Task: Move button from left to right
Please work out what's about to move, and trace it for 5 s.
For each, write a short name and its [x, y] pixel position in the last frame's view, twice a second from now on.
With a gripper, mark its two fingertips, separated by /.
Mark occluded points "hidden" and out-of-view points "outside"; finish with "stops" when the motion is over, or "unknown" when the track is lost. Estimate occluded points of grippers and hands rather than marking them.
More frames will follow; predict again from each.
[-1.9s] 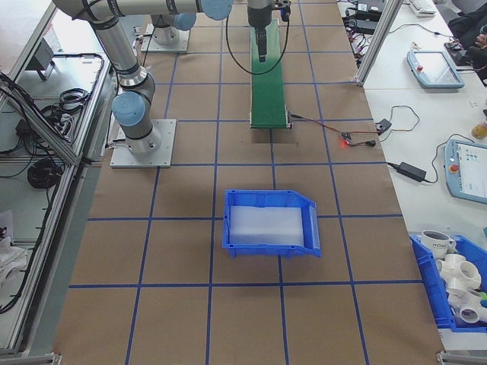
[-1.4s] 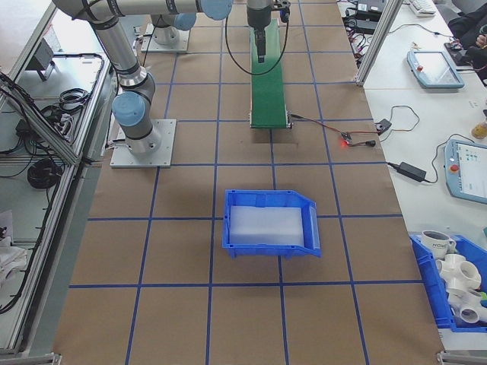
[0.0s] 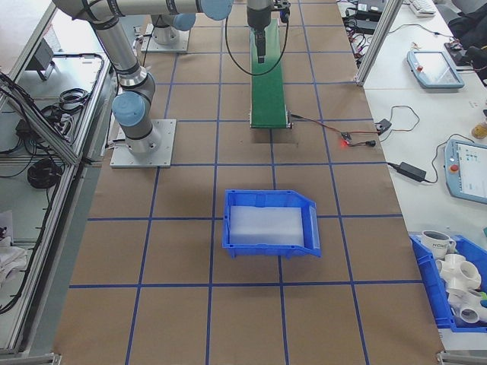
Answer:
green push button: hidden hidden hidden hidden hidden hidden [266, 36] [266, 40] [266, 45] [266, 49] hidden
black robot gripper: [261, 63]/[261, 59] [261, 63]/[261, 59] [261, 63]/[261, 59] [261, 63]/[261, 59] [261, 63]/[261, 59] [261, 63]/[261, 59] [261, 63]/[261, 59] [261, 63]/[261, 59] [264, 67]/[264, 63] [268, 78]/[268, 74] [265, 91]/[265, 87]

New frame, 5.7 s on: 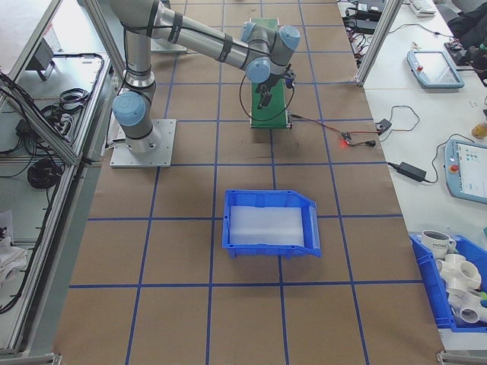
green push button: hidden hidden hidden hidden [265, 90] [265, 93] [265, 99] [267, 118] [270, 146] [272, 174] [272, 207]
black robot gripper: [261, 109]/[260, 104] [268, 109]/[268, 104] [272, 107]/[272, 103] [269, 102]/[269, 97] [266, 96]/[266, 91] [266, 97]/[266, 93] [268, 104]/[268, 100] [270, 123]/[270, 119] [273, 151]/[273, 148] [276, 180]/[275, 176] [276, 212]/[275, 208]

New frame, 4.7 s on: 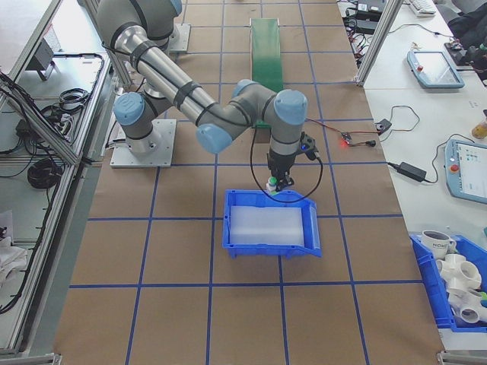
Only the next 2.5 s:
green push button: [273, 185] [271, 220] hidden hidden hidden [282, 212]
black robot gripper: [277, 191]/[276, 187] [275, 225]/[274, 221] [279, 230]/[277, 226] [275, 204]/[273, 200] [264, 151]/[263, 147] [252, 98]/[253, 94]

